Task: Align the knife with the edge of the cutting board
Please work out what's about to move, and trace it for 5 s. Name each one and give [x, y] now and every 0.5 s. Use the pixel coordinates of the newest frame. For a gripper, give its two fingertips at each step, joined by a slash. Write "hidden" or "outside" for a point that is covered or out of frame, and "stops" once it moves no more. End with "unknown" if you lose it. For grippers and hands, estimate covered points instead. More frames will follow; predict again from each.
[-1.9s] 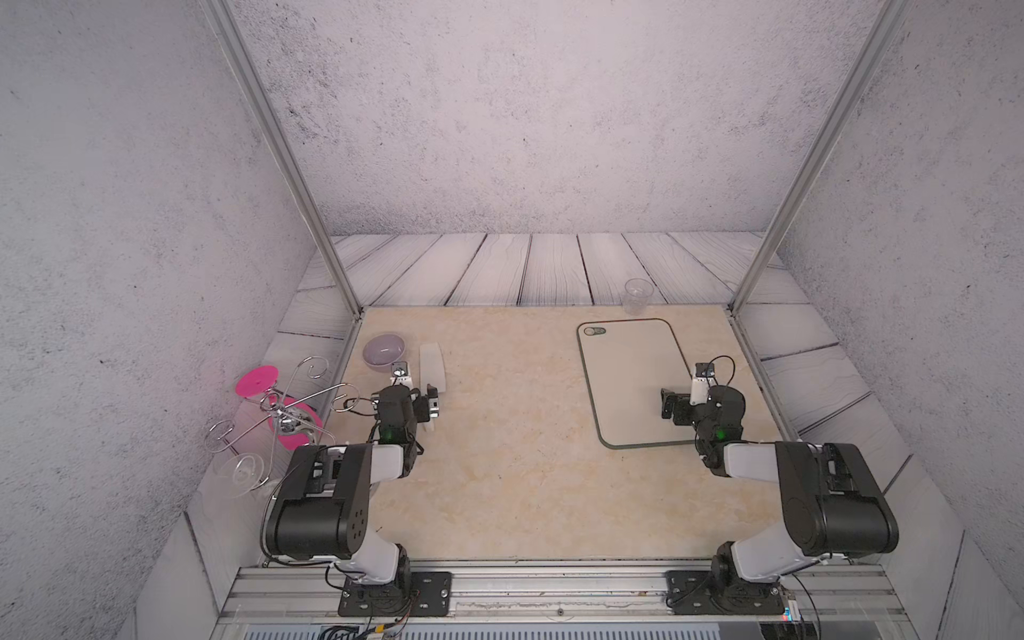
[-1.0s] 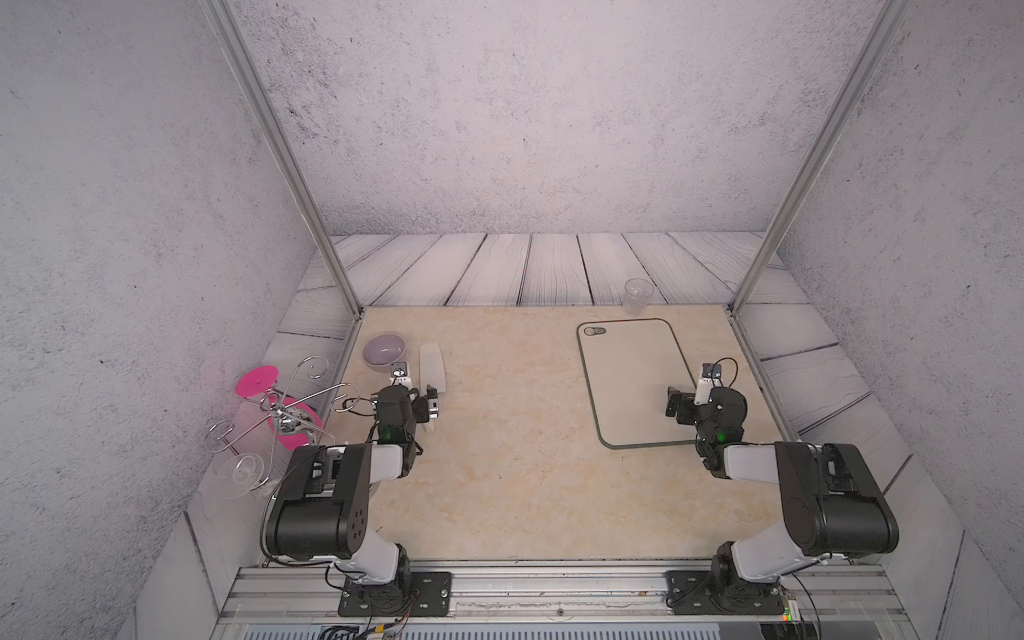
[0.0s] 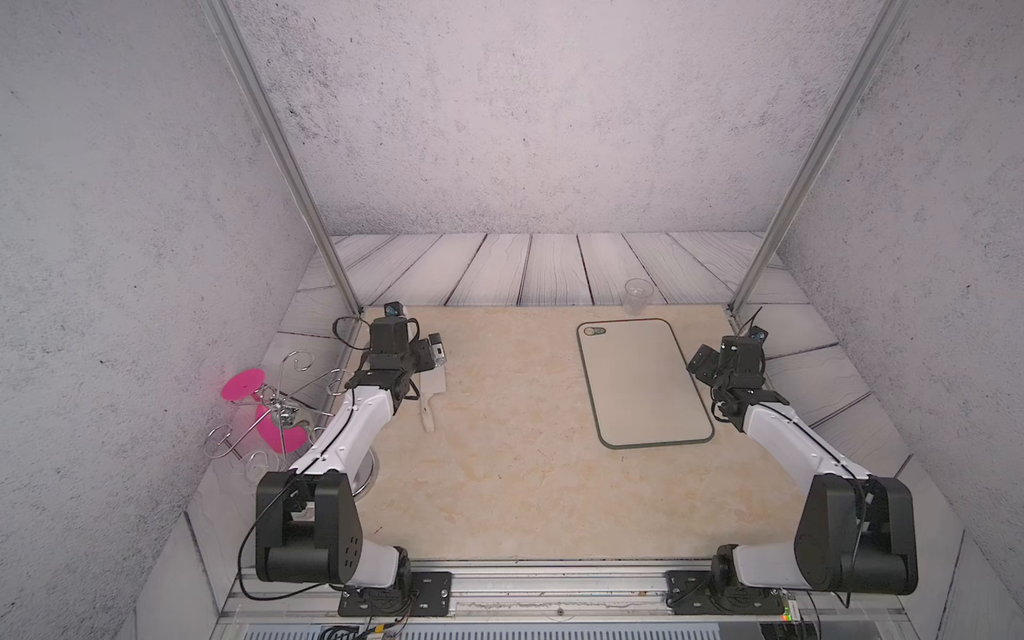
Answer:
beige cutting board with dark rim: [642, 382] [642, 382] [642, 382] [640, 383] [624, 391] [576, 420] [570, 425] [568, 427] [568, 427] [560, 427] [544, 406]
robot's left gripper: [399, 350]/[439, 342] [436, 343]/[476, 342] [428, 334]/[468, 327] [431, 345]/[470, 337] [434, 354]/[474, 346] [439, 366]/[478, 358] [464, 363]/[500, 356] [487, 365]/[519, 358] [492, 373]/[524, 366] [479, 388]/[512, 380] [477, 415]/[511, 405]
robot's right gripper: [703, 354]/[742, 376] [696, 357]/[731, 379] [680, 346]/[709, 368] [664, 324]/[689, 345] [632, 326]/[656, 344] [567, 356]/[596, 366] [609, 379]/[645, 392] [625, 455]/[664, 473] [608, 455]/[642, 476] [608, 435]/[644, 453] [595, 394]/[628, 410]

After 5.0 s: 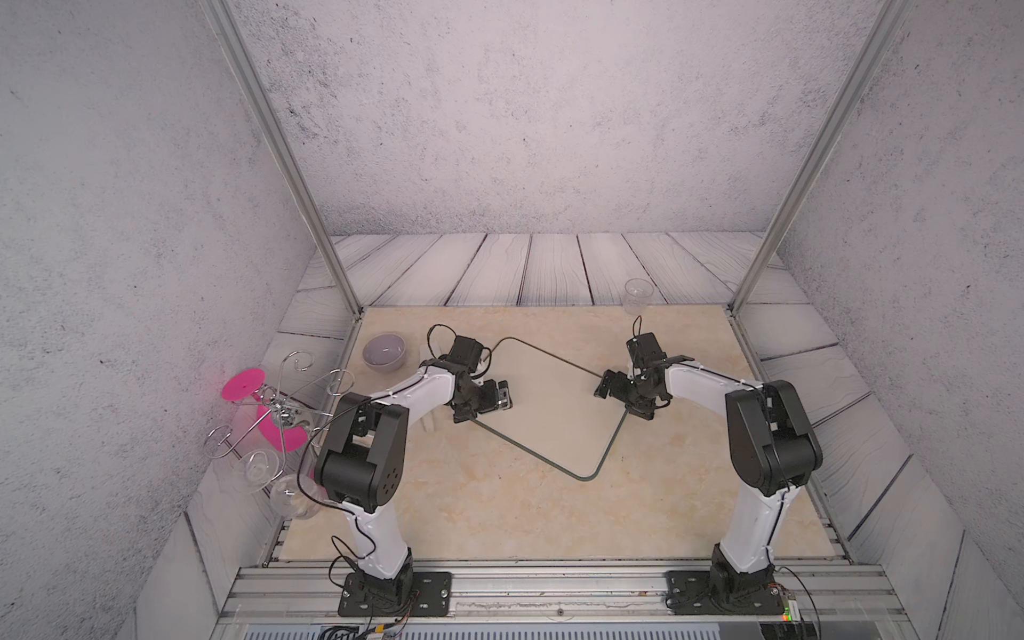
robot's left gripper: [477, 415]/[511, 405] [461, 379]/[494, 368] [463, 387]/[495, 376] [463, 423]/[498, 411] [464, 428]/[500, 416] [465, 435]/[501, 422] [464, 428]/[501, 417] [420, 399]/[457, 387] [410, 411]/[437, 403] [418, 408]/[430, 404] [425, 424]/[434, 422]
robot's right gripper: [595, 394]/[628, 410] [598, 411]/[631, 428] [587, 414]/[619, 431] [594, 400]/[626, 417] [593, 397]/[625, 412] [593, 393]/[624, 408] [594, 394]/[626, 409] [599, 397]/[632, 409] [562, 428]/[595, 427] stops

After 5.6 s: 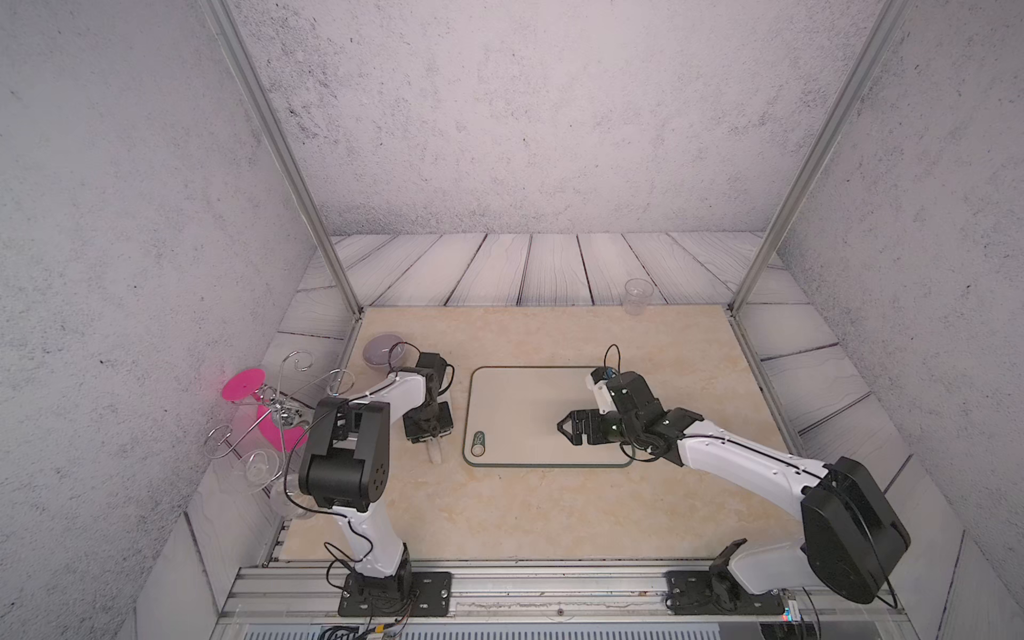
cream-white knife: [435, 410] [442, 408] [449, 406] [466, 408] [506, 417] [552, 423] [586, 425] [596, 419] [606, 414] stops
robot's left gripper: [425, 440]/[442, 436] [428, 437]/[437, 435] [429, 429]/[438, 427] [454, 428]/[464, 427] [491, 441]/[502, 440] [544, 450]/[554, 450] [577, 454]/[587, 454] [593, 449]/[602, 449] [595, 439]/[604, 439] stops
robot's right gripper: [560, 426]/[593, 423] [560, 425]/[593, 423] [569, 421]/[605, 419] [595, 426]/[634, 428] [626, 432]/[667, 440] [645, 446]/[687, 458] [655, 455]/[697, 465] stops

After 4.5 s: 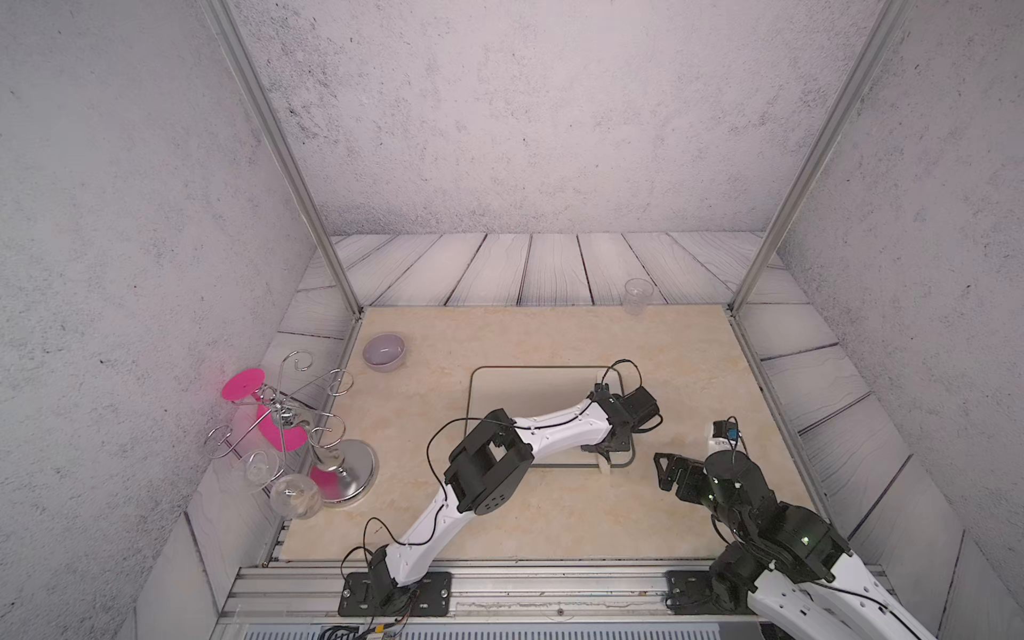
robot's left gripper: [596, 441]/[606, 441] [599, 440]/[609, 440] [599, 441]/[608, 441] [600, 441]/[610, 441] [594, 440]/[618, 439] [543, 400]/[581, 392] [426, 383]/[467, 370] [398, 396]/[438, 391] [380, 394]/[420, 389] [388, 392]/[428, 388] [392, 392]/[432, 390]
robot's right gripper: [658, 456]/[700, 467] [658, 456]/[700, 467] [658, 456]/[700, 467] [658, 456]/[700, 467] [658, 457]/[701, 467] [660, 449]/[705, 461] [672, 398]/[718, 415] [702, 395]/[748, 409] [696, 392]/[739, 405] [676, 390]/[718, 397] [675, 390]/[717, 396]

